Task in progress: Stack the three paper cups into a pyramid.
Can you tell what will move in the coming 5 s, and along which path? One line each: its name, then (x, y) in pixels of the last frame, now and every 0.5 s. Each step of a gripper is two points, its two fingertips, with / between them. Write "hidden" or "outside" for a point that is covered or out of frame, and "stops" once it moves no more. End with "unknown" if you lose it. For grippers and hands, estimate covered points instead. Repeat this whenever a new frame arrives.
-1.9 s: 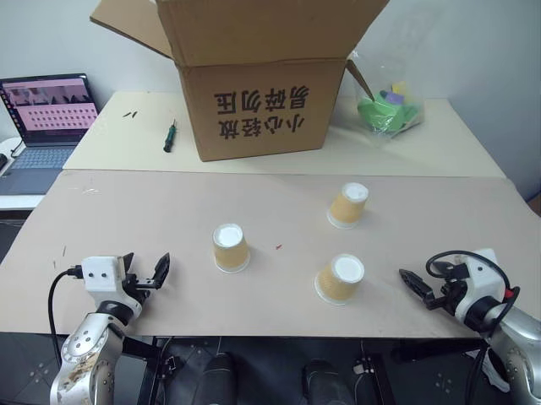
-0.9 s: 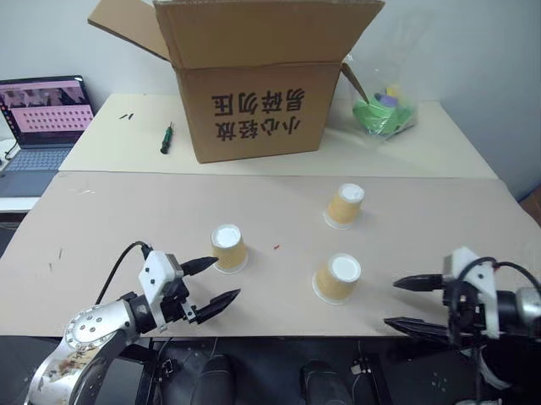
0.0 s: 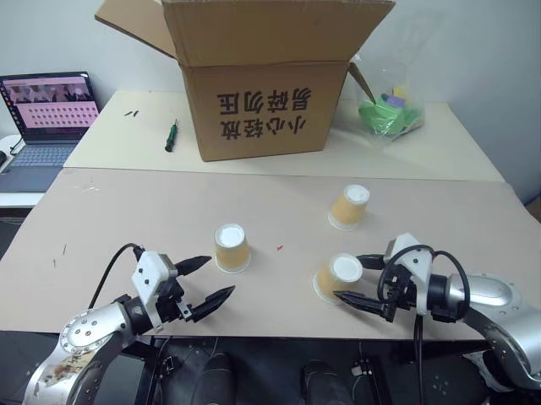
tan paper cup: (337, 278) (323, 262) (289, 246) (279, 240) (279, 240) (279, 240) (279, 240) (277, 240) stops
tan paper cup: (347, 206) (347, 206) (347, 206) (347, 206) (347, 206) (345, 202) (343, 198) (342, 197) (344, 196) (344, 225) (327, 240)
right gripper: (333, 292)/(349, 258) (322, 267)/(337, 244) (289, 251)/(298, 226) (279, 245)/(287, 220) (314, 266)/(325, 236) (323, 235)/(339, 212) (332, 204)/(353, 188) (332, 189)/(355, 176) (333, 180)/(355, 170) (330, 218)/(345, 200) (312, 239)/(321, 216)

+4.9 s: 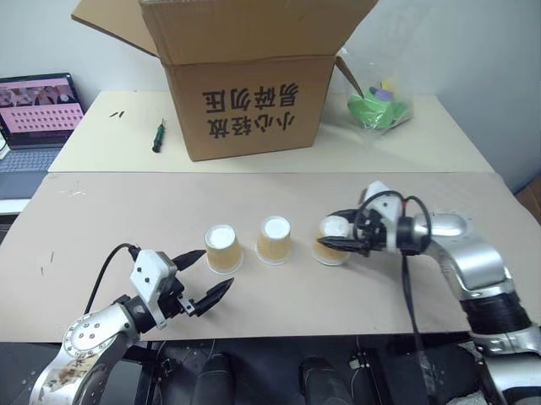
tan paper cup: (228, 248) (228, 248) (231, 247) (233, 245) (234, 244) (236, 244) (229, 240) (258, 219) (297, 195) (304, 207) (303, 213)
tan paper cup: (332, 240) (306, 239) stops
left gripper: (206, 251)/(233, 278) (205, 251)/(232, 278) (207, 242)/(234, 269) (210, 233)/(235, 259) (220, 224)/(243, 251) (235, 218)/(257, 245) (227, 216)/(247, 237) (259, 192)/(276, 216) (301, 162)/(316, 193) (307, 175)/(323, 207) (310, 178)/(323, 212)
right gripper: (317, 240)/(326, 216) (292, 239)/(302, 214) (296, 239)/(306, 208) (299, 240)/(310, 201) (303, 239)/(315, 195) (306, 237)/(320, 193) (307, 236)/(321, 193) (311, 234)/(328, 193) (316, 230)/(336, 192) (322, 228)/(344, 190) (324, 227)/(347, 190)

